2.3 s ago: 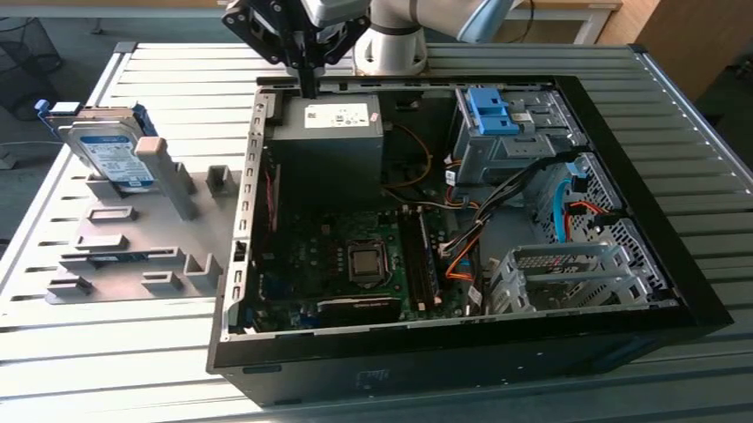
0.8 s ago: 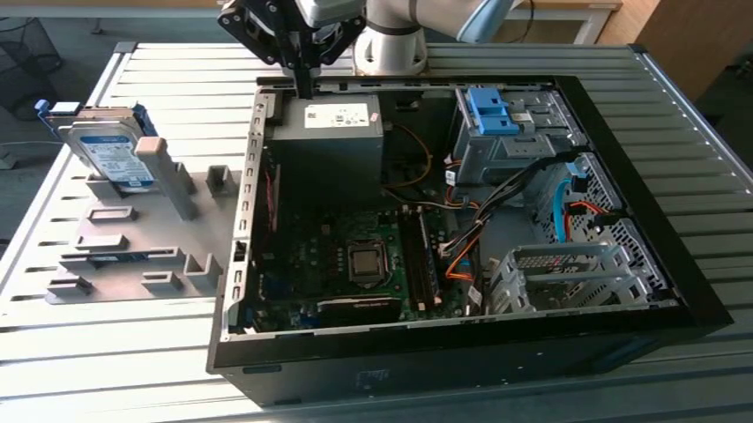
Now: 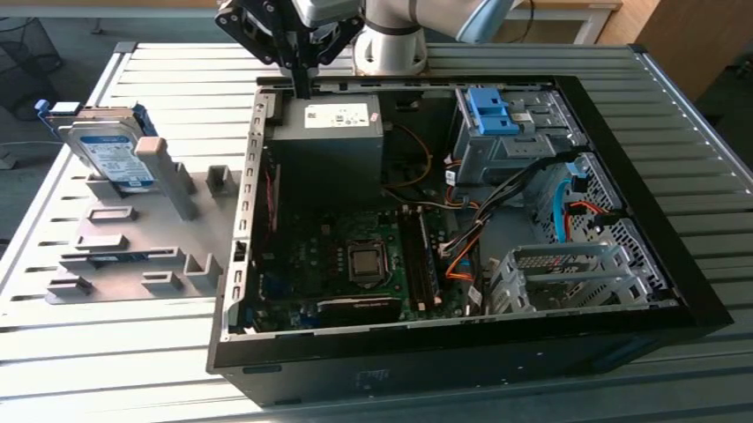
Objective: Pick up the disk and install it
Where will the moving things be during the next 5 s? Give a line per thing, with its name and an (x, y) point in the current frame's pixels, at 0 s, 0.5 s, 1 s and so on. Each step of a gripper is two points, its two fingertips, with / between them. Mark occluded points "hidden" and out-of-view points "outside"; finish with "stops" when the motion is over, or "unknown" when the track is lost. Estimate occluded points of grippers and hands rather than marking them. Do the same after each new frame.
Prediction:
gripper: (306, 94)/(305, 94) (304, 93)/(303, 93) (299, 93)/(298, 93) (288, 93)/(287, 93) (277, 92)/(276, 92) (269, 92)/(269, 92) (268, 92)/(268, 92) (268, 92)/(268, 92) (264, 92)/(264, 92) (257, 92)/(257, 92) (250, 92)/(249, 92)

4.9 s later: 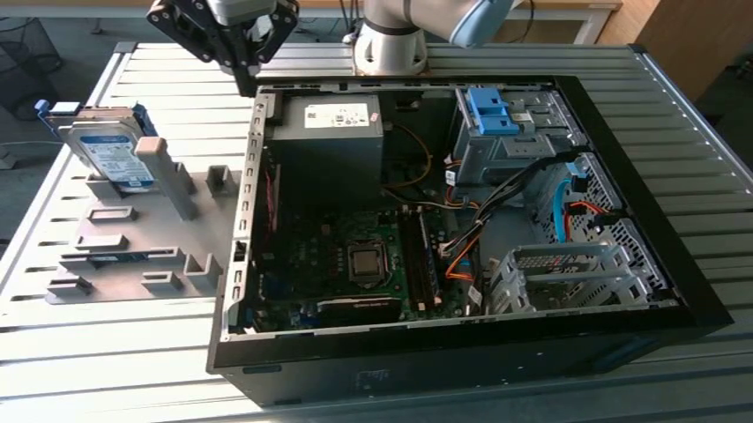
gripper: (251, 92)/(251, 92) (243, 92)/(242, 92) (232, 92)/(232, 92) (221, 90)/(221, 90) (213, 86)/(212, 86) (209, 84)/(209, 84) (209, 84)/(208, 84) (209, 84)/(208, 84) (203, 84)/(203, 84) (188, 84)/(188, 84) (180, 83)/(180, 83)

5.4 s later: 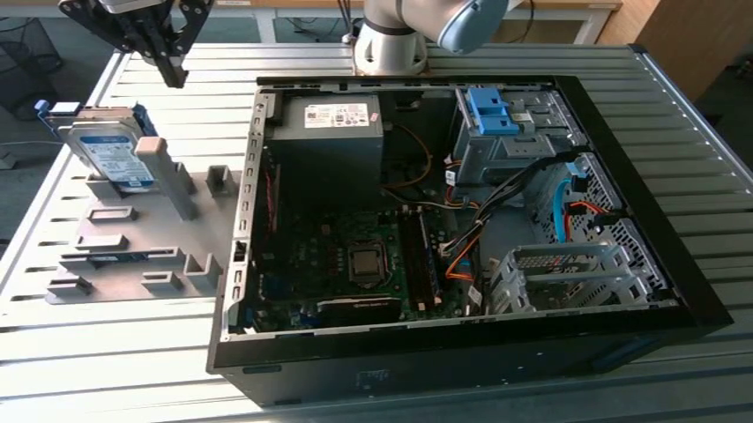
gripper: (180, 83)/(179, 83) (180, 83)/(179, 83) (178, 83)/(177, 83) (171, 83)/(170, 83) (165, 80)/(165, 80) (157, 80)/(156, 80) (148, 79)/(148, 79) (137, 79)/(137, 79) (127, 79)/(126, 79) (117, 79)/(116, 79) (112, 79)/(111, 79)

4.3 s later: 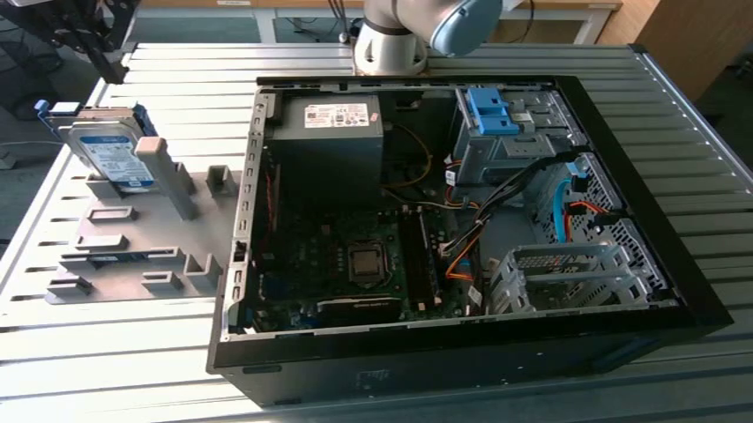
gripper: (121, 79)/(120, 79) (113, 79)/(112, 79) (112, 79)/(111, 79) (111, 79)/(111, 79) (110, 79)/(109, 79) (103, 79)/(102, 79) (93, 79)/(93, 79) (85, 79)/(84, 79) (76, 79)/(75, 79) (68, 79)/(67, 79) (60, 79)/(60, 79)

